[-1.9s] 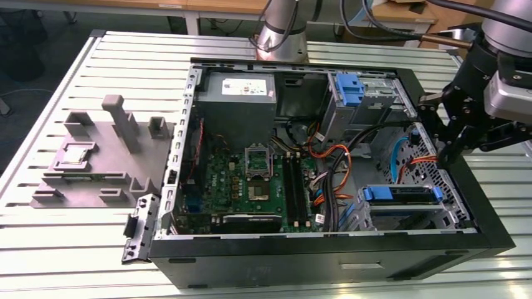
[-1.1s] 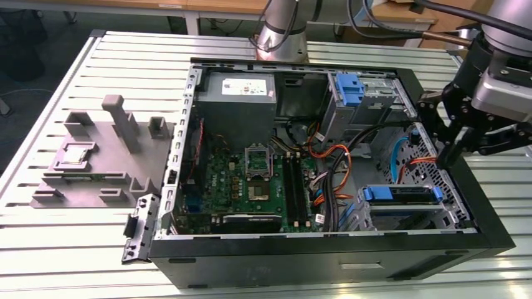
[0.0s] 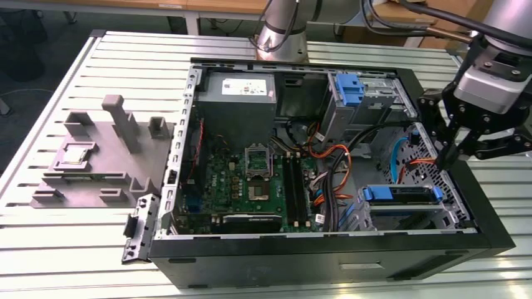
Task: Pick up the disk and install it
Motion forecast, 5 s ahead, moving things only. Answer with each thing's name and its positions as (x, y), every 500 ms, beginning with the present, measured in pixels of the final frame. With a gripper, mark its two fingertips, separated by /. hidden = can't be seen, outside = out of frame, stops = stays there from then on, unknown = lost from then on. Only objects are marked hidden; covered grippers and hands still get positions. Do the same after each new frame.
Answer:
gripper: (443, 162)/(448, 165) (442, 163)/(447, 166) (441, 164)/(446, 167) (440, 165)/(445, 168) (439, 166)/(443, 169) (438, 167)/(441, 171) (436, 168)/(439, 171) (434, 168)/(437, 172) (432, 169)/(435, 173) (429, 170)/(431, 173) (427, 171)/(429, 174)

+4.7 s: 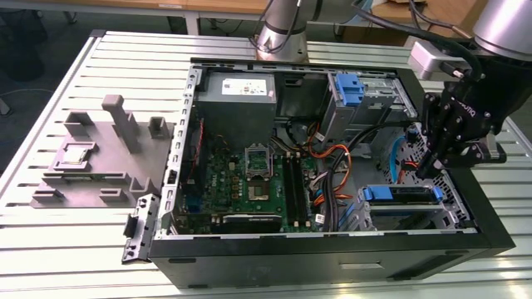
gripper: (428, 170)/(430, 173) (427, 171)/(429, 175) (425, 172)/(427, 176) (425, 177)/(428, 181) (425, 179)/(427, 183) (423, 180)/(425, 184) (423, 181)/(425, 185) stops

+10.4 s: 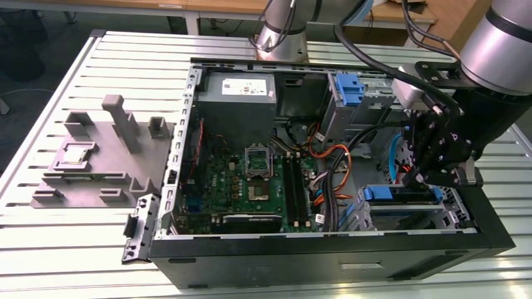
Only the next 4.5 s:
gripper: (413, 183)/(413, 183) (414, 179)/(414, 180) (417, 175)/(417, 175) (420, 171)/(420, 171) (420, 168)/(420, 168) (417, 162)/(417, 162) (417, 154)/(417, 154) (417, 144)/(417, 144) (417, 135)/(417, 135) (415, 131)/(415, 131)

